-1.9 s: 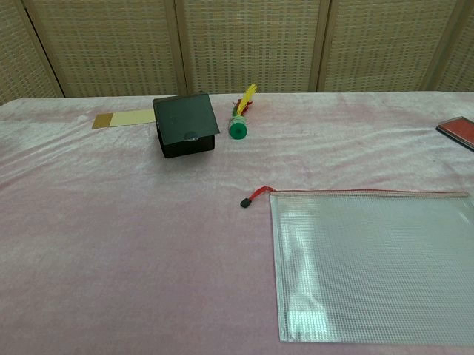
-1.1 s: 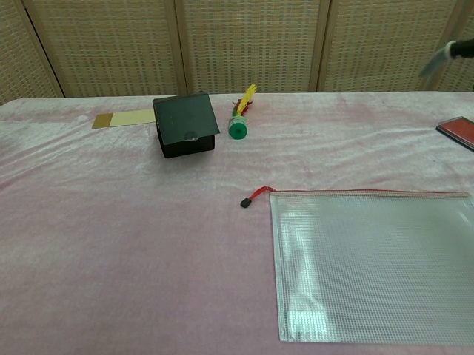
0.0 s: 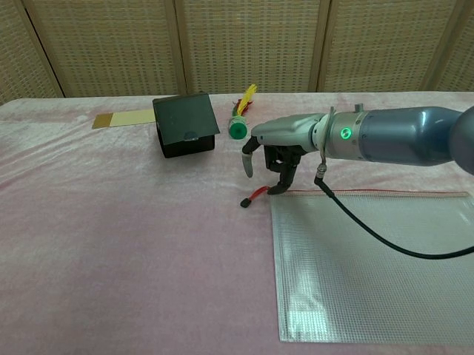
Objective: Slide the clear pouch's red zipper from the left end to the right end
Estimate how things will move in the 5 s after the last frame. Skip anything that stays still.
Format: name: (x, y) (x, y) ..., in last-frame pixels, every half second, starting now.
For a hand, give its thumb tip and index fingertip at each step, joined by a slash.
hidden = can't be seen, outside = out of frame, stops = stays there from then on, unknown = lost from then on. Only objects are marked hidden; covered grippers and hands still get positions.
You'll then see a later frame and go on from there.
clear mesh pouch with red zipper: (388, 266) (388, 266) (388, 266) (388, 266) (388, 266) (379, 267) (342, 251) (304, 234) (291, 230) (288, 232) (285, 231)
left robot hand: outside outside outside outside outside outside outside outside (18, 163)/(41, 108) (84, 170)/(107, 138) (136, 179)/(154, 158)
right robot hand: (269, 192)/(250, 176) (261, 197)/(247, 187) (254, 200)/(246, 193) (250, 199)/(247, 193) (248, 196)/(247, 193) (234, 180)/(233, 177) (203, 137)/(201, 133) (174, 105)/(173, 101) (164, 98)/(162, 94) (159, 104)/(158, 100) (156, 101)/(154, 97)

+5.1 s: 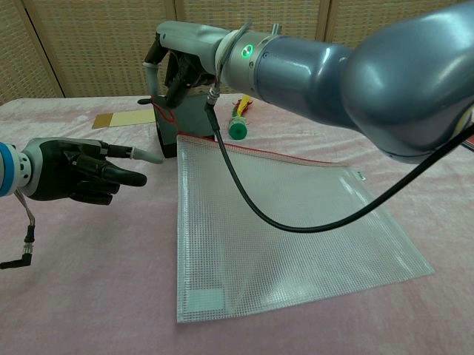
clear mesh pouch with red zipper: (284, 231) (284, 231) (281, 231) (277, 229) (254, 214) (225, 197) (195, 213) (184, 203) (178, 188) (170, 164) (159, 132)
left robot hand: (144, 180)/(161, 161) (174, 168)/(185, 151) (190, 167)/(196, 155) (187, 163)/(195, 159) (171, 151)/(178, 146) (151, 124)/(156, 121) (145, 110)/(151, 107) (142, 95)/(148, 92) (135, 83)/(141, 81) (126, 60)/(132, 58) (106, 29)/(113, 27)
right robot hand: (155, 100)/(153, 96) (153, 100)/(152, 95) (149, 100)/(149, 96) (148, 101)/(148, 96) (156, 91)/(156, 87) (190, 81)/(189, 76) (214, 87)/(212, 82) (228, 91)/(226, 86) (243, 96)/(241, 91) (272, 101)/(270, 95) (326, 99)/(324, 92)

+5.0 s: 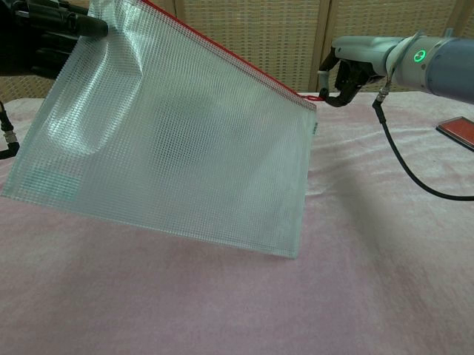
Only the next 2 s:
clear mesh pouch with red zipper: (159, 132) (156, 134) (152, 162) (173, 212) (188, 233)
left robot hand: (106, 29)/(113, 27) (106, 29)/(113, 27) (102, 51)/(115, 35) outside outside
right robot hand: (326, 99)/(324, 92) (349, 114)/(337, 89) (364, 111)/(342, 58) (402, 93)/(375, 16) outside

